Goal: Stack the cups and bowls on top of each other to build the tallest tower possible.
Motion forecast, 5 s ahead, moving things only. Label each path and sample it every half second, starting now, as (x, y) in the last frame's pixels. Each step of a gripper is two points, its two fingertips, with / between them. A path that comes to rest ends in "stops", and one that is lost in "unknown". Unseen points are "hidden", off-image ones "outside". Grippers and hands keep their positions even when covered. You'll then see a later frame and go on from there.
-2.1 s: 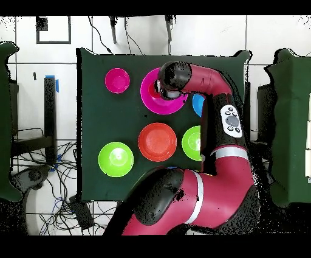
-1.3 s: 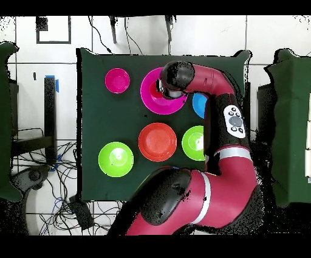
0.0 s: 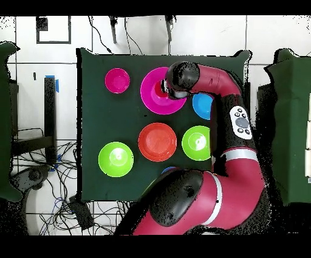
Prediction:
gripper: (171, 89)/(171, 89) (172, 90)/(176, 89) (172, 92)/(181, 90) (172, 96)/(180, 95) (171, 98)/(180, 97) (170, 97)/(180, 95) (169, 96)/(178, 94) (162, 105)/(172, 103) (152, 115)/(162, 112) (140, 123)/(150, 119) (132, 129)/(142, 125)

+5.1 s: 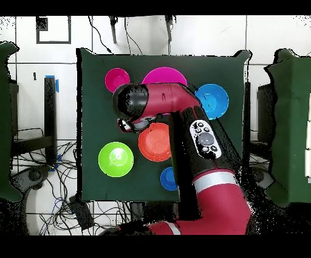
gripper: (131, 130)/(140, 126) (122, 130)/(132, 126) (119, 129)/(129, 126) (120, 129)/(130, 126) (125, 131)/(135, 128) (132, 134)/(141, 132) (144, 144)/(154, 142) (155, 161)/(166, 161) (156, 164)/(166, 163) (159, 170)/(169, 169) (159, 175)/(168, 174)

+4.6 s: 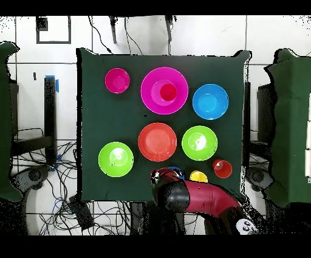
gripper: (159, 170)/(169, 170) (159, 175)/(168, 175) (158, 178)/(168, 178) (157, 178)/(166, 177) (155, 182)/(164, 181) (153, 189)/(162, 189) (151, 194)/(160, 194) (154, 194)/(157, 194) (156, 193)/(156, 193) (155, 192)/(158, 192) (153, 192)/(161, 191)

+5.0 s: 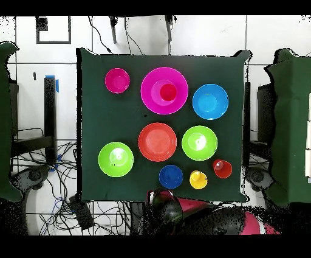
dark blue cup: (171, 177) (171, 177) (171, 177) (171, 177) (171, 176) (171, 176) (171, 176) (171, 176) (171, 176) (175, 169) (178, 167)
gripper: (153, 191)/(161, 191) (153, 191)/(161, 191) (152, 192)/(161, 191) (152, 191)/(161, 191) (152, 189)/(161, 188) (152, 188)/(160, 187) (150, 189)/(158, 188) (149, 189)/(157, 188) (149, 187)/(157, 186) (153, 177)/(161, 177) (153, 172)/(162, 171)

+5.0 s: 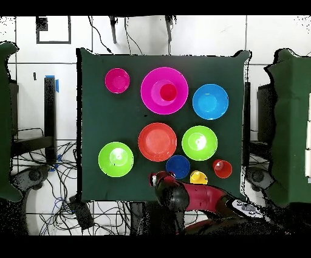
dark blue cup: (178, 167) (179, 166) (178, 166) (178, 166) (178, 166) (178, 166) (178, 166) (178, 166) (178, 166) (173, 169) (172, 164)
orange bowl: (157, 142) (157, 142) (157, 142) (157, 142) (157, 142) (157, 142) (157, 142) (157, 142) (157, 142) (153, 146) (151, 142)
gripper: (153, 172)/(162, 171) (154, 169)/(163, 168) (156, 168)/(165, 166) (156, 168)/(165, 167) (153, 172)/(162, 170) (153, 174)/(162, 172) (156, 169)/(165, 167) (161, 164)/(170, 162) (162, 160)/(171, 158) (164, 163)/(165, 162) (163, 165)/(163, 165)

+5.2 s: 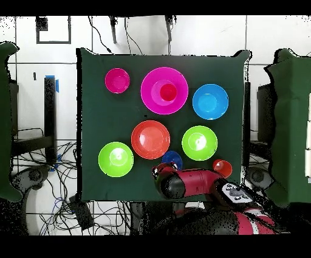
dark blue cup: (172, 162) (173, 159) (177, 165) (178, 163) stops
gripper: (163, 165)/(163, 165) (165, 161)/(165, 161) (169, 158)/(172, 157) (167, 157)/(176, 155) (166, 158)/(176, 156) (161, 161)/(170, 158) (154, 166)/(163, 163) (155, 168)/(163, 165) (161, 161)/(170, 158) (164, 155)/(173, 153) (165, 152)/(174, 149)

